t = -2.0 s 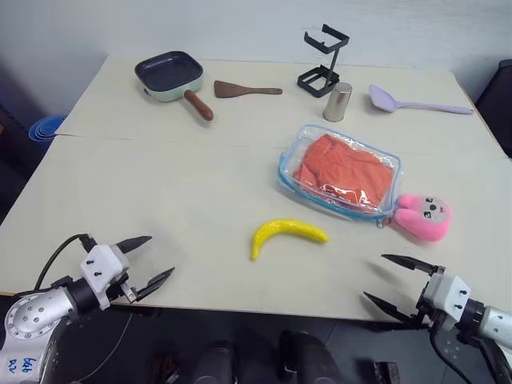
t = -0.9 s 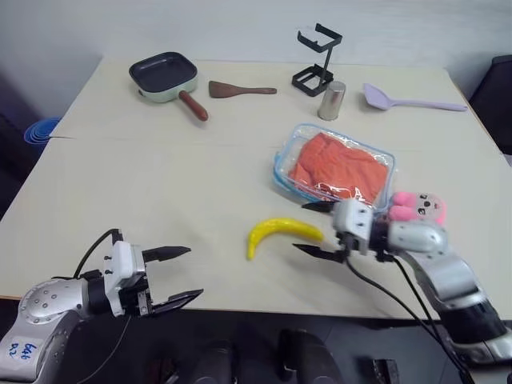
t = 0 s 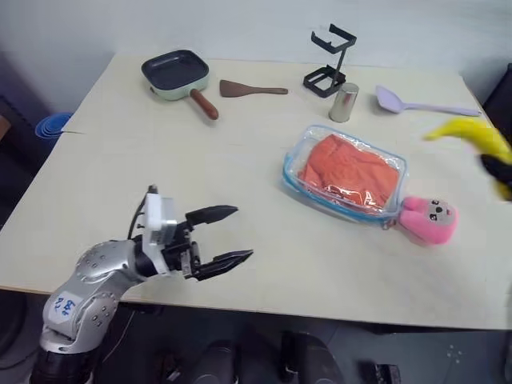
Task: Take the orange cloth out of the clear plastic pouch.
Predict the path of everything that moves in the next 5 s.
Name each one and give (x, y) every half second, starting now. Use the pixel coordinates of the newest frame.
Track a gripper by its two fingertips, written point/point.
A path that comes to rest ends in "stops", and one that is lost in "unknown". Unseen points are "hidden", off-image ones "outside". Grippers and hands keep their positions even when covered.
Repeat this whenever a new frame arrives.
yellow banana: (478, 142) (506, 197) hidden (509, 196) (507, 195) (504, 192) (508, 195) (504, 192) stops
clear plastic pouch with blue trim: (346, 174) (336, 171) (348, 174) (342, 172) (337, 171) (329, 171) (335, 172) (295, 182) (269, 203) stops
orange cloth: (348, 172) (338, 169) (350, 172) (345, 170) (340, 170) (332, 168) (339, 170) (297, 181) (272, 202) stops
pink plush bunny keychain: (430, 220) (419, 213) (432, 220) (424, 215) (421, 214) (412, 210) (421, 214) (407, 210) (380, 214) stops
left gripper: (238, 209)/(254, 251) (255, 202)/(263, 243) (275, 163)/(280, 198) (301, 170)/(302, 188) (293, 172)/(295, 180) (252, 180)/(258, 209) (216, 208)/(225, 246) (195, 208)/(209, 243) (169, 223)/(185, 255) (178, 230)/(189, 265) (224, 211)/(235, 255)
right gripper: (481, 156)/(483, 165) (492, 208)/(493, 215) (458, 242)/(423, 271) (410, 274)/(373, 302) (396, 251)/(361, 280) (369, 218)/(338, 248) (326, 184)/(312, 206) (288, 210)/(290, 215) (263, 235)/(265, 242) (302, 203)/(295, 247) (401, 186)/(382, 205)

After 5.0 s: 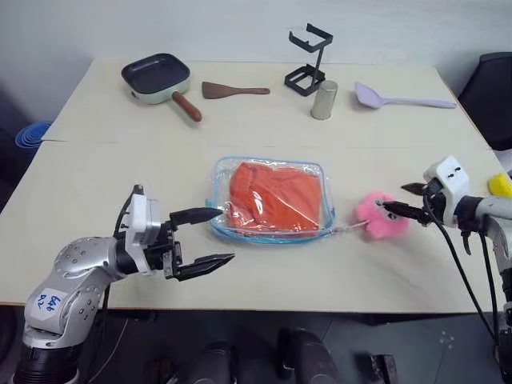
yellow banana: (504, 192) (508, 195) (509, 198) (508, 197) (506, 193) (508, 195) (508, 195) (508, 195) (510, 200) stops
clear plastic pouch with blue trim: (272, 201) (279, 201) (280, 201) (279, 201) (274, 200) (281, 200) (289, 201) (298, 209) (305, 211) (306, 210) (308, 206)
orange cloth: (274, 200) (282, 200) (283, 200) (282, 200) (278, 199) (285, 199) (293, 199) (303, 207) (307, 210) (308, 209) (312, 207)
pink plush bunny keychain: (382, 216) (390, 230) (325, 256) (300, 266) (301, 266) (271, 261) (206, 250) (168, 224) (186, 219) (186, 216) (188, 213)
left gripper: (224, 211)/(235, 255) (216, 214)/(227, 253) (218, 218)/(228, 256) (243, 226)/(252, 263) (303, 232)/(310, 267) (264, 240)/(272, 256) (200, 234)/(207, 243) (155, 213)/(162, 223) (254, 214)/(245, 242) (264, 232)/(266, 238) (272, 216)/(272, 220)
right gripper: (401, 186)/(382, 205) (402, 210)/(390, 214) (323, 231)/(318, 249) (313, 233)/(311, 264) (362, 220)/(361, 262) (328, 209)/(334, 232) (338, 222)/(340, 226) (350, 232)/(355, 238) (386, 263)/(381, 303) (362, 273)/(349, 322) (329, 267)/(317, 318)

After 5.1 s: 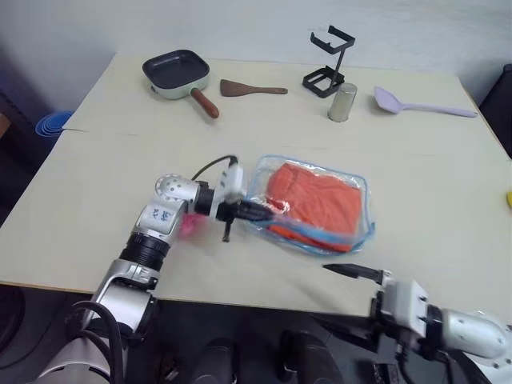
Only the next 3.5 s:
clear plastic pouch with blue trim: (309, 206) (310, 206) (309, 203) (305, 202) (297, 200) (290, 199) (280, 199) (279, 200)
orange cloth: (313, 206) (311, 204) (309, 199) (320, 208) (340, 225) (360, 241) (395, 219) (400, 221)
left gripper: (274, 213)/(274, 217) (283, 191)/(284, 195) (281, 201)/(282, 205) (277, 203)/(277, 207) (270, 205)/(271, 209) (263, 208)/(264, 211) (255, 216)/(255, 219) (252, 222)/(252, 225)
right gripper: (322, 266)/(311, 317) (309, 213)/(283, 242) (311, 218)/(290, 236) (329, 221)/(314, 237) (365, 229)/(357, 242) (401, 237)/(399, 246) (431, 221)/(430, 231) (424, 230)/(421, 242)

